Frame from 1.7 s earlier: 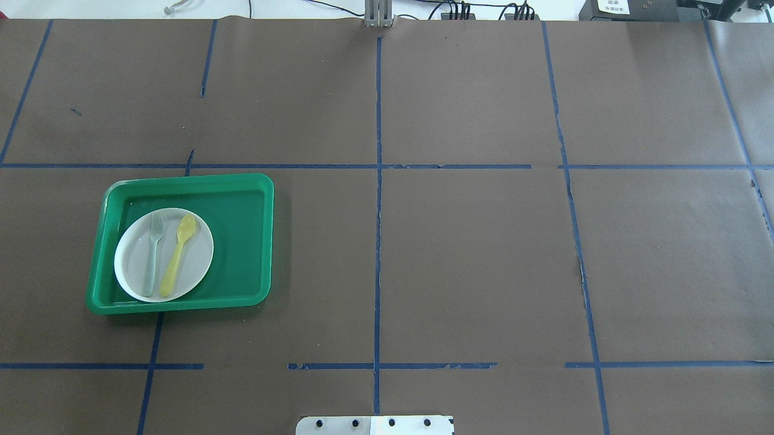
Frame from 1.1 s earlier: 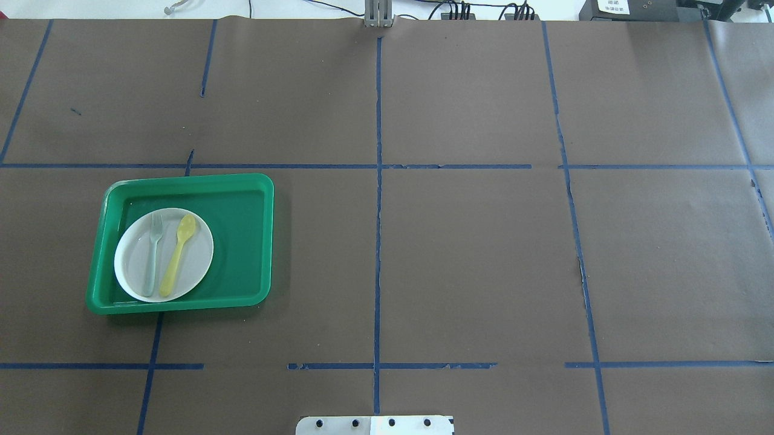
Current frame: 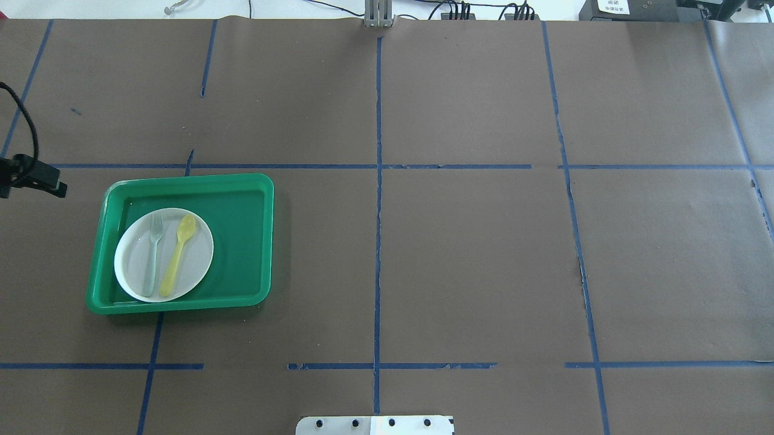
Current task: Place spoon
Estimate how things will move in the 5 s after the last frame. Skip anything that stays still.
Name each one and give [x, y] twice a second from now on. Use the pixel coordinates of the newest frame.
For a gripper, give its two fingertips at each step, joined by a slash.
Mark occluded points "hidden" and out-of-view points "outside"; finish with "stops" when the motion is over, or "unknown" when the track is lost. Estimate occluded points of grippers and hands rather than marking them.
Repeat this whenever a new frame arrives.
yellow plastic spoon: [178, 253] [178, 253] [178, 253] [178, 253] [178, 253] [178, 253] [177, 251] [172, 245] [177, 223] [207, 216] [227, 227]
robot's left gripper: [5, 190]/[57, 190] [101, 223]/[150, 221] [146, 236]/[186, 236] [157, 246]/[191, 247] [161, 250]/[190, 251] [165, 250]/[192, 251] [176, 251]/[183, 251] [166, 242]/[173, 242] [165, 212]/[173, 213] [211, 212]/[219, 211] [227, 231]/[234, 231]

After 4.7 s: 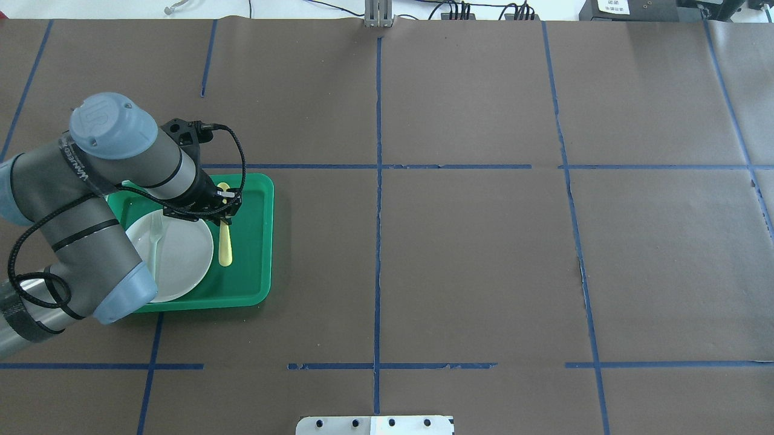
yellow plastic spoon: [225, 222] [230, 231] [235, 240] stops
robot's left gripper: [221, 221]/[228, 220] [233, 239]/[239, 238] [228, 240]/[247, 239] [189, 202]/[236, 200] [107, 153]/[157, 164] outside outside outside outside stops

